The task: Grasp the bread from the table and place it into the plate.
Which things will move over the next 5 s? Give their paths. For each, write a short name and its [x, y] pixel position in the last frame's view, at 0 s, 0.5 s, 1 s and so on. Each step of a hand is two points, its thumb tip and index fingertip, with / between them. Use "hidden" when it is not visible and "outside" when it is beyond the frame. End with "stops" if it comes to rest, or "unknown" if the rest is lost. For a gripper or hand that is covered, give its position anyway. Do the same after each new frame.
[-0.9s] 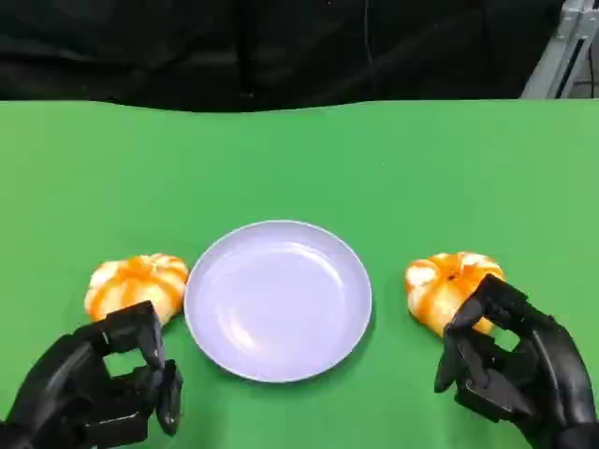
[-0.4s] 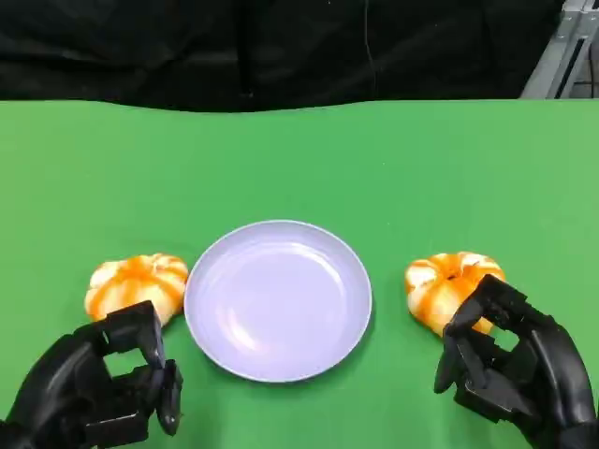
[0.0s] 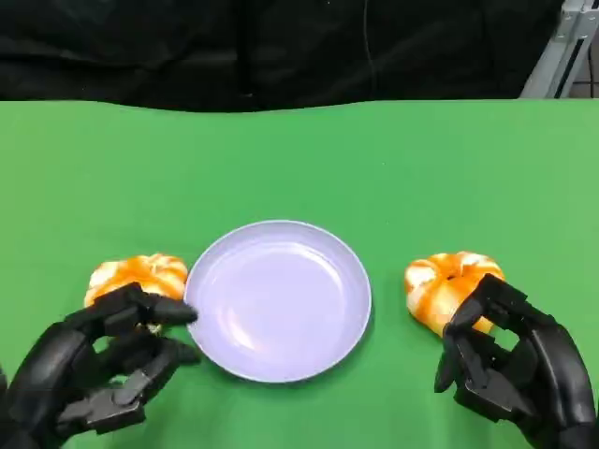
orange striped bread roll: [137, 293] [137, 293] [137, 293] [136, 294] [136, 294] [140, 281] [148, 250] [219, 266] [266, 289] [277, 313] [276, 313]
left robot hand: [197, 357]/[195, 316] [176, 336]/[177, 247] [159, 328]/[175, 257] [153, 327]/[168, 266] [150, 318]/[165, 275] [152, 303]/[167, 269] [162, 279]/[171, 241] [228, 299]/[240, 262] [267, 319]/[296, 273] [274, 331]/[300, 242] [255, 326]/[271, 242]

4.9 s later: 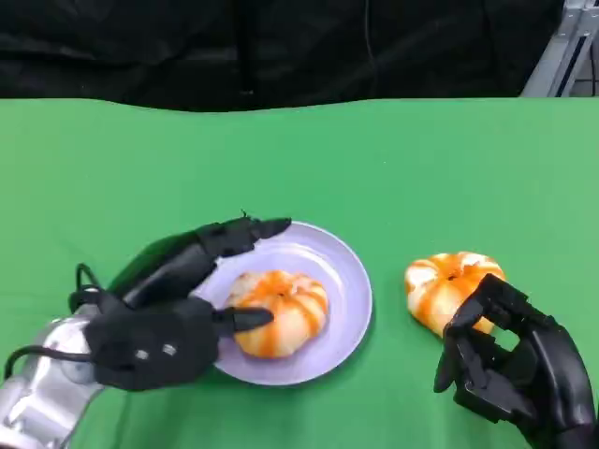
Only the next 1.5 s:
left robot hand: [271, 317]/[289, 223] [192, 359]/[200, 317] [144, 412]/[138, 354] [139, 407]/[132, 349]

